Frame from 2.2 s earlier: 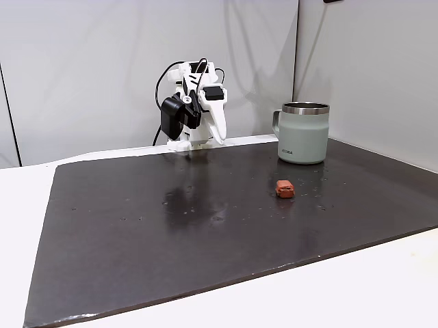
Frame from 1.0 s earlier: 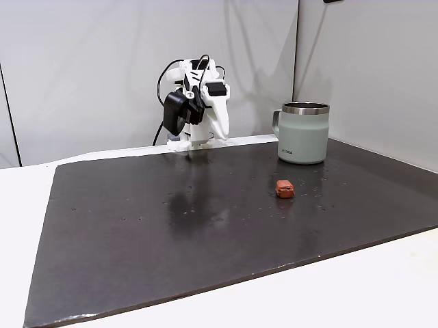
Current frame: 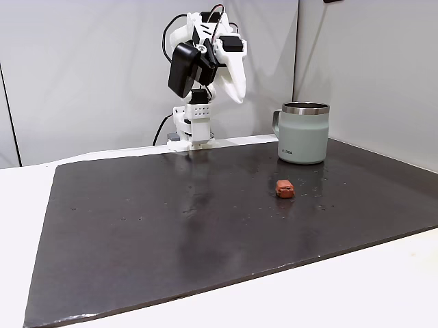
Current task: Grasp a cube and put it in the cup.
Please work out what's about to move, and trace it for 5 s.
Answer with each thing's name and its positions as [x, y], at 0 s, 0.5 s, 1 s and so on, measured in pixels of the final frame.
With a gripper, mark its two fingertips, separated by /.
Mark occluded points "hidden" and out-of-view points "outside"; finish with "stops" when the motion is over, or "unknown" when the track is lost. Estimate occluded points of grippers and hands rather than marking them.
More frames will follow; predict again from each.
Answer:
gripper: [245, 103]/[245, 103] [257, 121]/[257, 121] [274, 135]/[274, 134] [281, 146]/[282, 146] [283, 156]/[284, 156] [282, 159]/[287, 159] [278, 171]/[292, 175] [278, 181]/[292, 188] [278, 186]/[292, 194] [277, 191]/[290, 199] [277, 191]/[284, 195]

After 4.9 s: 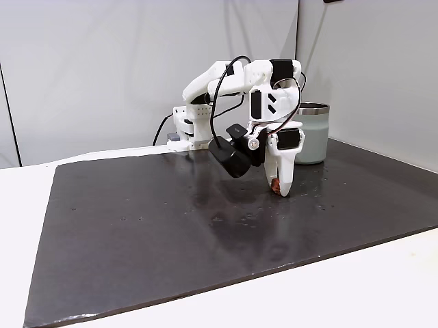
small red cube: [280, 187] [279, 185] [283, 158] [285, 117] [281, 86] [297, 80] [306, 79] [302, 92] [302, 98] hidden hidden
gripper: [277, 191]/[285, 196] [276, 190]/[282, 194] [281, 165]/[287, 167] [281, 125]/[287, 123] [275, 96]/[280, 91] [294, 88]/[302, 84] [303, 87]/[313, 83] [299, 99]/[308, 97] [298, 103]/[309, 101] [296, 105]/[319, 102] [295, 106]/[318, 103]

